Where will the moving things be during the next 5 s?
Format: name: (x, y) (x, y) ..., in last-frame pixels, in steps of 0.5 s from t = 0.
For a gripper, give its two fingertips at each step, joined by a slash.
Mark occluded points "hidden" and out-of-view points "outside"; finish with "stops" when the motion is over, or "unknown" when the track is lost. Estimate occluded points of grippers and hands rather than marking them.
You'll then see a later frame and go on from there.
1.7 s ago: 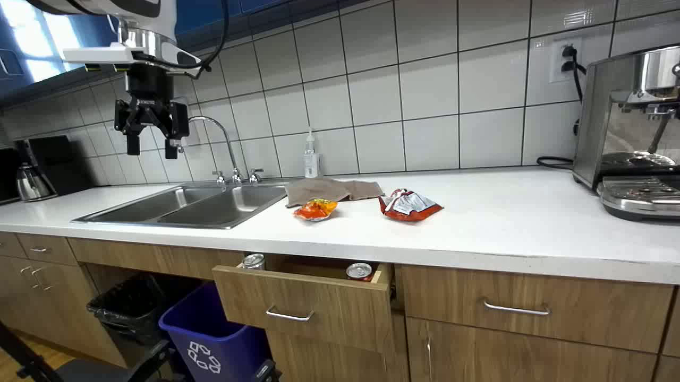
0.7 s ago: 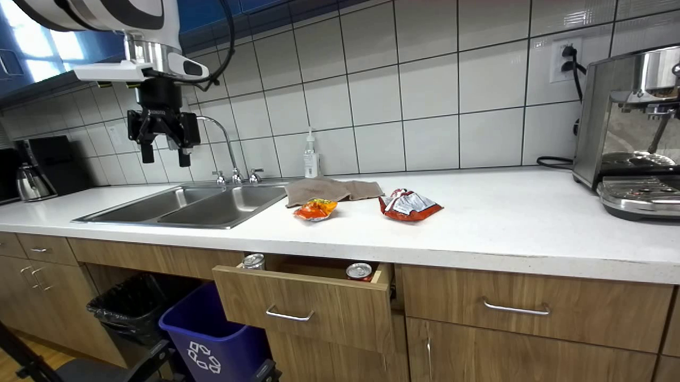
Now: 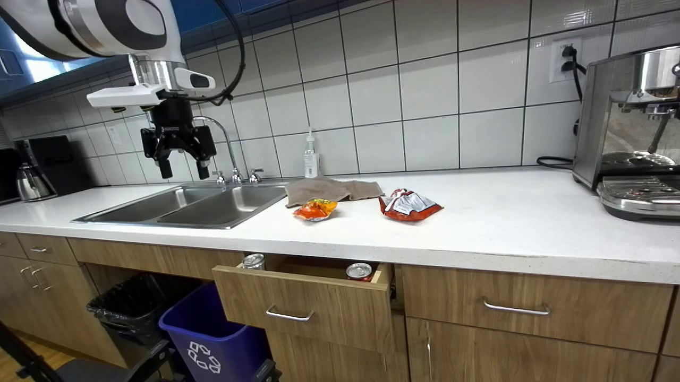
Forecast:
gripper: (206, 177)/(170, 178) (219, 189)/(183, 191) (233, 201)/(199, 202) (243, 210)/(210, 208) (258, 218)/(226, 214) (273, 231)/(243, 226) (279, 249)/(249, 244) (293, 254)/(263, 251) (301, 258)/(272, 256) (300, 266)/(272, 266) (304, 272)/(275, 273)

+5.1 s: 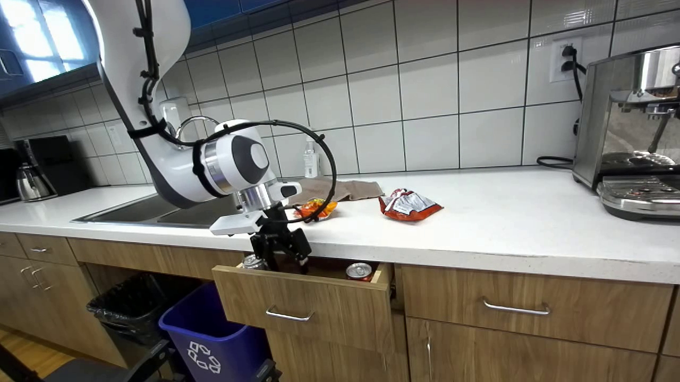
wooden drawer: (307, 298) (307, 298) (306, 300) (301, 305) (293, 313) (285, 320) stops
silver soda can: (255, 271) (255, 271) (253, 272) (246, 280) (233, 289) (221, 299) (215, 303) stops
red soda can: (360, 282) (360, 282) (359, 284) (354, 291) (347, 304) (339, 317) (336, 323) stops
gripper: (304, 273)/(276, 274) (303, 274)/(275, 275) (302, 276)/(274, 276) (296, 285)/(267, 285) (286, 296)/(257, 294) (271, 312)/(242, 307) (256, 313)/(230, 305) (254, 278)/(228, 271) (251, 246)/(228, 238) (260, 214)/(238, 207) (260, 217)/(237, 209)

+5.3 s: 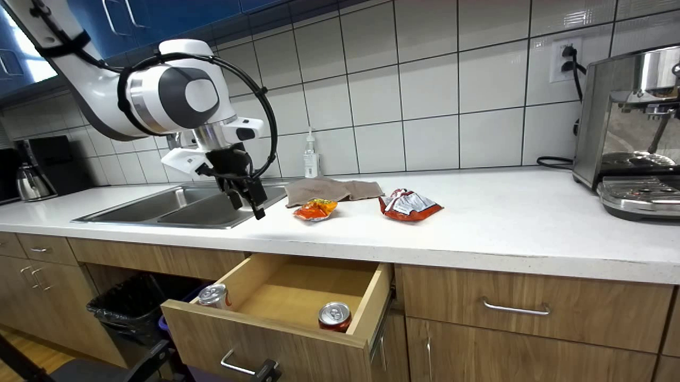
gripper: (261, 216)/(238, 208) (274, 208)/(253, 199) (286, 197)/(266, 188) (295, 189)/(277, 180) (307, 187)/(289, 179) (318, 187)/(298, 182) (331, 189)/(310, 186) (334, 197)/(313, 195) (334, 199)/(313, 197) (332, 201)/(311, 199) (327, 206)/(306, 204)

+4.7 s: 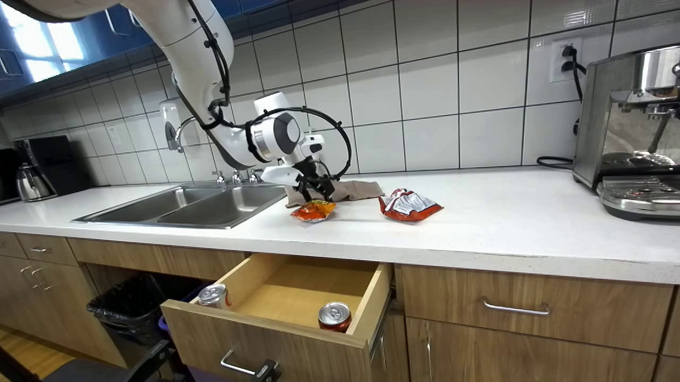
orange snack bag: (313, 211) (306, 216) (297, 219) (290, 222) (288, 224) (285, 228) (280, 234) (284, 288) (287, 312) stops
gripper: (330, 203)/(309, 201) (325, 207)/(303, 204) (320, 211)/(298, 209) (318, 216)/(295, 214) (317, 221)/(293, 220) (315, 223)/(291, 223) (313, 229)/(288, 228) (306, 238)/(281, 237) (304, 238)/(278, 236) (313, 223)/(289, 220) (324, 202)/(301, 199)

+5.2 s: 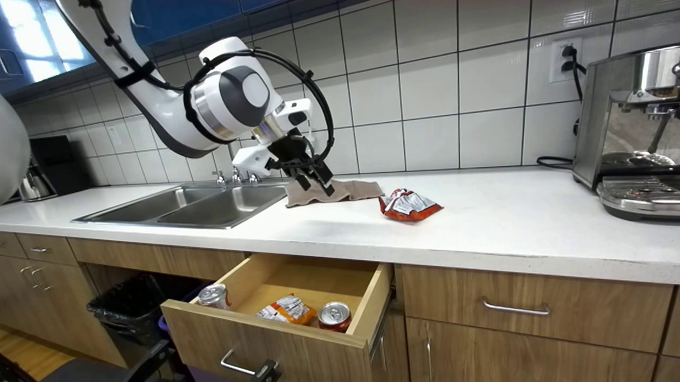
red and white snack bag: (409, 206) (409, 206) (409, 206) (409, 206) (409, 206) (409, 206) (409, 206) (410, 207) (408, 208) (397, 210) (381, 213)
gripper: (331, 192)/(308, 189) (346, 174)/(324, 170) (369, 165)/(348, 161) (390, 164)/(370, 160) (408, 167)/(388, 163) (425, 172)/(405, 168) (424, 186)/(405, 181) (423, 194)/(403, 189) (424, 196)/(404, 192) (416, 200)/(396, 196) (398, 204)/(379, 201)

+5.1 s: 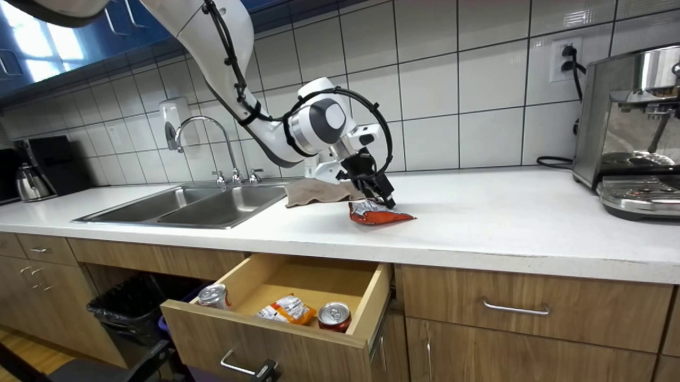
red and white snack bag: (377, 213) (358, 218) (338, 224) (322, 230) (310, 249) (306, 283) stops
gripper: (393, 206)/(374, 203) (373, 212)/(354, 208) (354, 217)/(335, 212) (337, 224)/(317, 219) (321, 230)/(301, 225) (310, 230)/(290, 225) (299, 229)/(280, 223) (289, 239)/(269, 233) (273, 255)/(253, 248) (252, 258)/(234, 250) (246, 258)/(230, 249)

